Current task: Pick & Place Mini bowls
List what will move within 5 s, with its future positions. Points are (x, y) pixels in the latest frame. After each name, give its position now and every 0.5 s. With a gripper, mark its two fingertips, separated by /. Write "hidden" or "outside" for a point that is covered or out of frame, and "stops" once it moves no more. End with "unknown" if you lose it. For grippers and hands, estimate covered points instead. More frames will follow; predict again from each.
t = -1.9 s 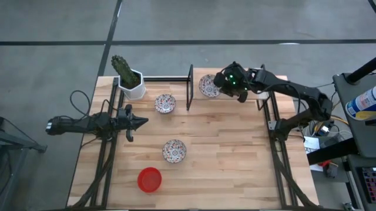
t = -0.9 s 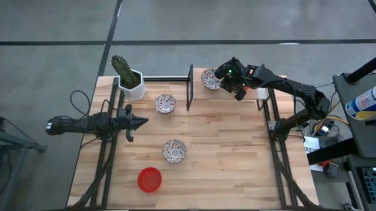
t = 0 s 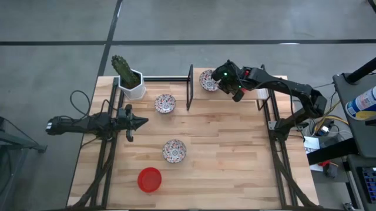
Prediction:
robot's left gripper: (147, 120)/(147, 120) (147, 120)/(147, 120) (147, 120)/(147, 120) (147, 120)/(147, 120) (147, 120)/(147, 120) (147, 120)/(147, 120) (147, 120)/(147, 120) (147, 120)/(147, 120) (147, 120)/(147, 120) (147, 124)/(147, 124) (126, 128)/(126, 128)
robot's right gripper: (218, 87)/(218, 87) (217, 86)/(217, 86) (216, 86)/(216, 87) (216, 86)/(216, 87) (214, 85)/(217, 88) (210, 84)/(214, 86) (200, 95)/(203, 95) (189, 114)/(193, 113) (176, 135)/(180, 134) (168, 148)/(171, 146) (168, 148)/(171, 146)

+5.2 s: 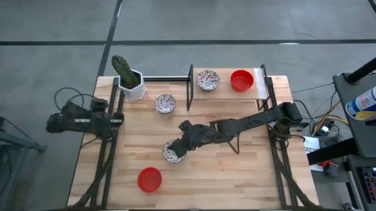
red bowl: (149, 179) (149, 179) (149, 179) (149, 179) (149, 179) (149, 179) (149, 179) (149, 179) (150, 176) (148, 158) (152, 136)
robot's left gripper: (113, 123)/(113, 123) (132, 139)/(132, 139) (135, 146)/(135, 146) (139, 163)/(139, 163) (146, 163)/(146, 163) (150, 163)/(151, 166) (148, 166)/(149, 170) (149, 167)/(150, 171) (150, 168)/(150, 168) (149, 152)/(149, 152) (147, 134)/(147, 134)
robot's right gripper: (168, 148)/(171, 146) (168, 147)/(170, 145) (168, 147)/(170, 145) (168, 147)/(170, 144) (167, 146)/(170, 144) (168, 149)/(170, 146) (171, 144)/(173, 141) (171, 142)/(173, 139) (171, 143)/(173, 140) (172, 144)/(175, 143) (174, 131)/(177, 130)

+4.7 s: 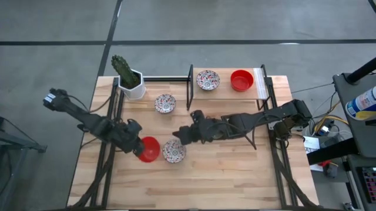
red bowl: (147, 149) (154, 127) (159, 111) (161, 105) (162, 105) (161, 106) (176, 94) (194, 79) (222, 54) (239, 50) (241, 64)
robot's left gripper: (144, 143)/(144, 143) (150, 124)/(150, 124) (152, 98)/(152, 98) (152, 95)/(152, 95) (153, 96)/(153, 96) (153, 96)/(153, 96) (153, 94)/(156, 97) (153, 97)/(156, 101) stops
robot's right gripper: (173, 134)/(176, 133) (171, 131)/(175, 130) (173, 112)/(178, 109) (170, 105)/(175, 102) (170, 102)/(174, 100) (171, 101)/(172, 101) (173, 101)/(173, 101) (193, 83)/(193, 83) (239, 48)/(239, 48) (250, 49)/(250, 49) (254, 66)/(254, 66)

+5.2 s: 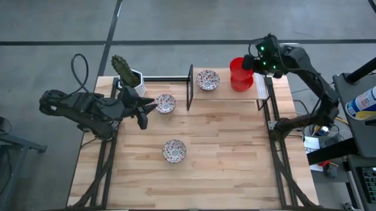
red bowl: (242, 69) (242, 78) stops
patterned ceramic bowl: (174, 151) (174, 151) (174, 151) (174, 151) (174, 151) (174, 151) (174, 151) (174, 151) (173, 152) (169, 148) (165, 133)
robot's left gripper: (153, 99)/(156, 102) (153, 99)/(156, 102) (153, 99)/(156, 102) (153, 100)/(156, 104) (157, 117)/(159, 121) (161, 135)/(163, 138) (161, 140)/(164, 141) (165, 142)/(168, 144) (166, 147)/(169, 148) (170, 147)/(170, 148) (162, 131)/(162, 131)
robot's right gripper: (252, 69)/(252, 69) (253, 79)/(253, 79) (252, 80)/(252, 81) (249, 76)/(253, 78) (240, 73)/(245, 73) (225, 71)/(228, 71) (219, 73)/(221, 72) (218, 75)/(220, 74) (216, 81)/(217, 79) (196, 103)/(198, 102) (188, 117)/(190, 116)

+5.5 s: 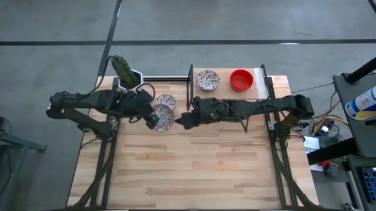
patterned ceramic bowl: (162, 118) (163, 114) (166, 112) (169, 111) (169, 110) (177, 94) (194, 82) (206, 77) stops
robot's left gripper: (155, 109)/(155, 110) (154, 104)/(154, 104) (159, 102)/(159, 102) (161, 102)/(162, 102) (164, 95)/(166, 97) (160, 89)/(162, 91) (158, 90)/(160, 92) (158, 94)/(160, 96) stops
robot's right gripper: (175, 122)/(178, 121) (177, 110)/(180, 109) (177, 107)/(180, 107) (178, 109)/(179, 109) (178, 108)/(178, 108) (185, 95)/(185, 95) (210, 76)/(210, 76) (218, 76)/(218, 76) (217, 79)/(217, 79) stops

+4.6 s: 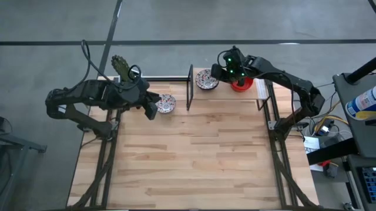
patterned ceramic bowl: (165, 104) (165, 104) (165, 104) (165, 104) (165, 104) (165, 104) (165, 104) (165, 104) (167, 102) (170, 98) (173, 89)
robot's left gripper: (158, 94)/(160, 96) (156, 95)/(158, 97) (157, 103)/(158, 105) (156, 109)/(158, 110) (159, 107)/(161, 109) (155, 101)/(157, 101) (155, 103)/(159, 102) (156, 106)/(162, 104) (161, 107)/(162, 106) (163, 100)/(163, 100) (165, 86)/(165, 86)
robot's right gripper: (216, 79)/(218, 80) (216, 77)/(220, 78) (211, 79)/(214, 80) (202, 85)/(206, 84) (201, 93)/(204, 91) (200, 96)/(203, 92) (217, 88)/(219, 82) (228, 83)/(230, 76) (228, 86)/(229, 80) (222, 84)/(225, 78) (209, 85)/(213, 80)

